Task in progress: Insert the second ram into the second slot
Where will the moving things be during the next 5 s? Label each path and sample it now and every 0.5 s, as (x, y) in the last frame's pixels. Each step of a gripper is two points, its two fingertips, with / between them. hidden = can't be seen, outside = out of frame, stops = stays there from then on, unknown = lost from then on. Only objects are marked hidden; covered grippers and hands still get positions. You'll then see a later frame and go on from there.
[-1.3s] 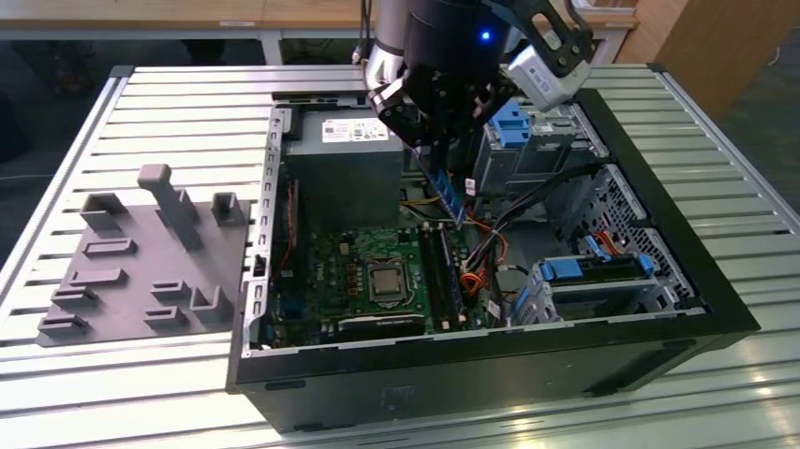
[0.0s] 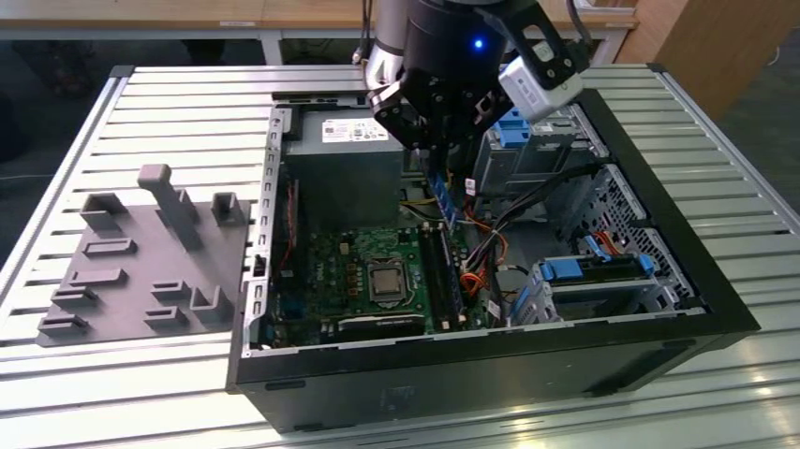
blue RAM stick: (438, 181) (438, 184) (438, 186) (438, 189) (438, 192) (438, 193) (438, 195) (438, 196) stops
black robot gripper: (434, 175)/(440, 173) (434, 177)/(440, 176) (434, 180)/(440, 179) (434, 183)/(440, 181) (434, 185)/(440, 184) (434, 187)/(440, 186) (434, 188)/(440, 187) (434, 190)/(440, 189) stops

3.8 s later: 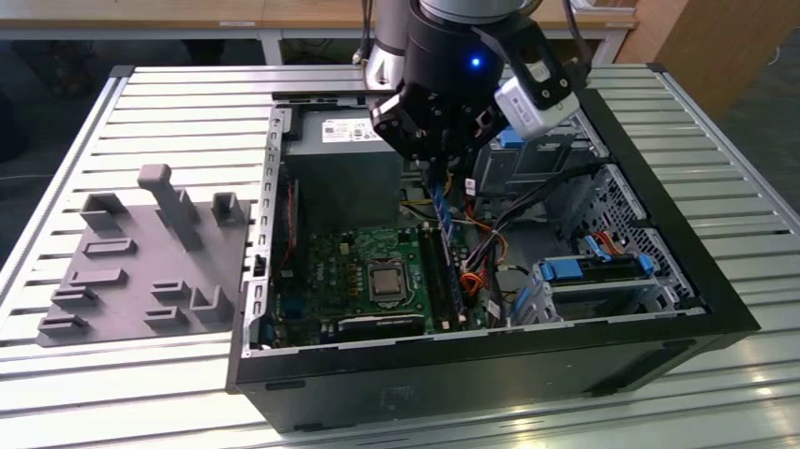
blue RAM stick: (438, 197) (438, 199) (438, 201) (438, 203) (438, 205) (438, 208) (438, 210) stops
black robot gripper: (434, 191)/(440, 190) (434, 193)/(440, 192) (434, 195)/(440, 194) (434, 197)/(440, 196) (434, 199)/(440, 198) (434, 201)/(440, 200) (434, 203)/(440, 202) stops

